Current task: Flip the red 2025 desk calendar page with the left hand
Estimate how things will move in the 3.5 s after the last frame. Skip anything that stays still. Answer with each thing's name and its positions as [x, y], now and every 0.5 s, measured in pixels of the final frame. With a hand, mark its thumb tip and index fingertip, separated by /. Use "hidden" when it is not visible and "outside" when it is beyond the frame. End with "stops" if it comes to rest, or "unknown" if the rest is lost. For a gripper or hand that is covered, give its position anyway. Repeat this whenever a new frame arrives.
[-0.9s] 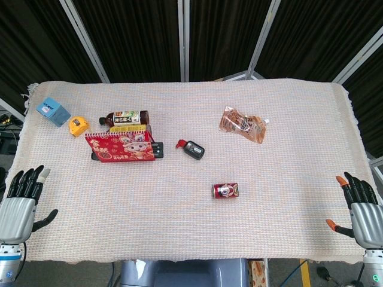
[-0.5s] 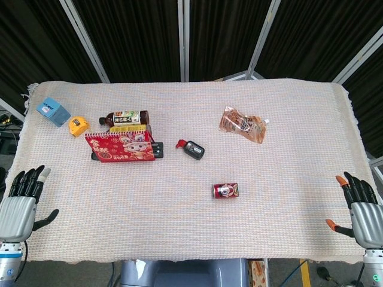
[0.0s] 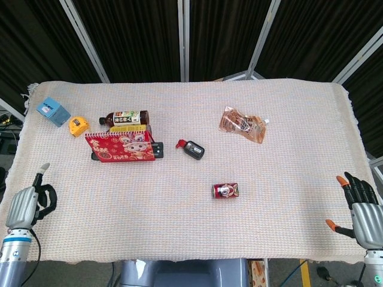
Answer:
red 2025 desk calendar: [121, 146] [121, 146] [121, 146] [121, 146] [122, 145] [123, 144] [121, 136] [124, 134]
left robot hand: [49, 187]/[48, 164] [81, 191]/[75, 162] [97, 183]/[90, 160] [105, 182]/[98, 159] [111, 181]/[104, 157] [120, 178]/[112, 153] [110, 159]/[111, 134] [103, 151]/[106, 119]
right robot hand: [327, 221]/[338, 176] [329, 220]/[341, 175] [330, 220]/[342, 175] [330, 220]/[344, 175] [331, 220]/[344, 175] [332, 220]/[346, 176] stops

